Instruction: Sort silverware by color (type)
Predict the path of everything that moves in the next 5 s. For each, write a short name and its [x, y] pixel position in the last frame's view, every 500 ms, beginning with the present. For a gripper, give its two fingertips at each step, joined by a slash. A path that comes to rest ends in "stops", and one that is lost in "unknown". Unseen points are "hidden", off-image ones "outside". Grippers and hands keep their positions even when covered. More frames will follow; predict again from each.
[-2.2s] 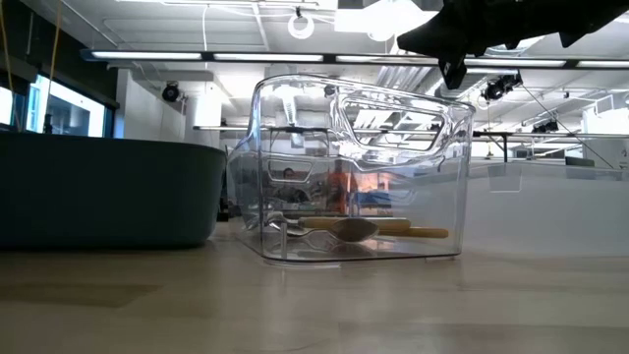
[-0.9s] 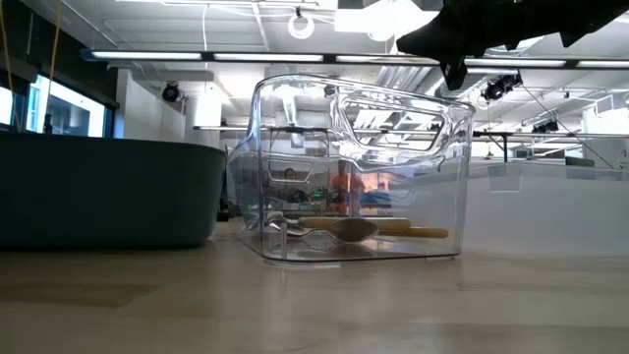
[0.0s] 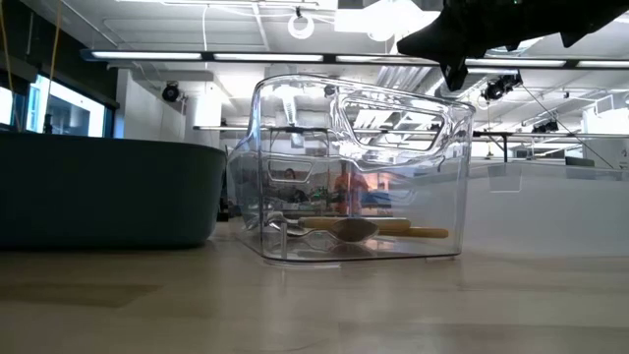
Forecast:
wooden-handled metal utensil: hidden hidden hidden hidden hidden hidden [200, 38] [233, 36] [258, 32] [262, 29] [266, 27]
robot's left gripper: outside outside outside outside outside outside [164, 20]/[164, 19] [246, 33]/[247, 33] [268, 14]/[268, 13] stops
robot's right gripper: [399, 50]/[399, 50] [399, 50]/[399, 50] [399, 51]/[399, 51] [399, 51]/[399, 51] [399, 51]/[399, 51] [399, 52]/[399, 52] [399, 52]/[399, 52] [394, 21]/[394, 21] [394, 2]/[394, 2] stops

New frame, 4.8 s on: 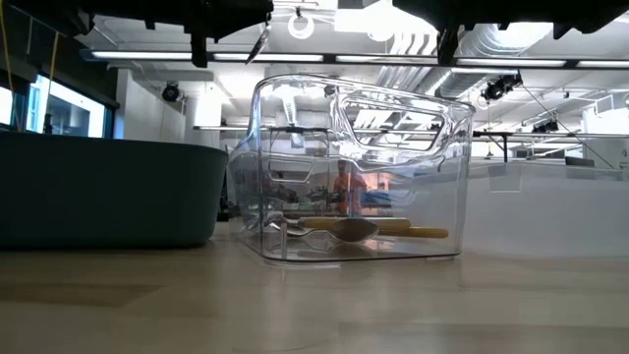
wooden-handled metal utensil: [265, 27] [267, 28] [283, 24] [334, 65] [339, 155] [334, 189] [333, 186] [342, 219] stops
robot's left gripper: [270, 11]/[270, 10] [270, 16]/[271, 15] [298, 3]/[298, 2] [313, 94]/[313, 94] [317, 163]/[316, 163] [312, 192]/[311, 193] [321, 188]/[311, 193] [323, 180]/[310, 187] [325, 89]/[323, 88] outside outside

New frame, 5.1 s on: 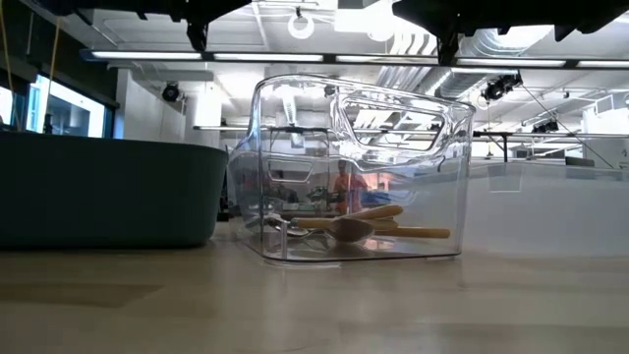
robot's right gripper: [394, 12]/[394, 12] [394, 14]/[394, 14] [394, 14]/[394, 14] [394, 16]/[394, 16] [394, 16]/[394, 16] [393, 16]/[393, 24] [392, 20]/[395, 49] [435, 90]/[455, 97] [473, 187]/[497, 185] [478, 224]/[503, 221] [479, 226]/[501, 224]

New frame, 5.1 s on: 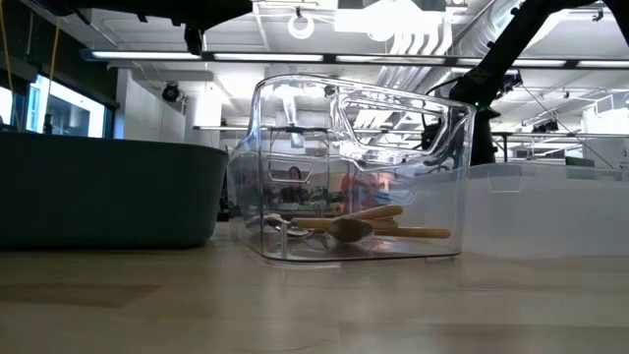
black spoon: hidden hidden hidden hidden hidden hidden [394, 25] [395, 24] [432, 22] [515, 48] [568, 131]
robot's left gripper: [252, 6]/[252, 6] outside outside outside outside outside outside outside outside outside outside
robot's right gripper: [480, 226]/[496, 225] [481, 226]/[481, 226] [500, 221]/[501, 221] [536, 186]/[536, 186] [532, 161]/[532, 161] [427, 87]/[427, 87] [385, 11]/[385, 11] [386, 5]/[386, 5] [399, 3]/[399, 3] [498, 27]/[498, 27] [576, 165]/[576, 165]

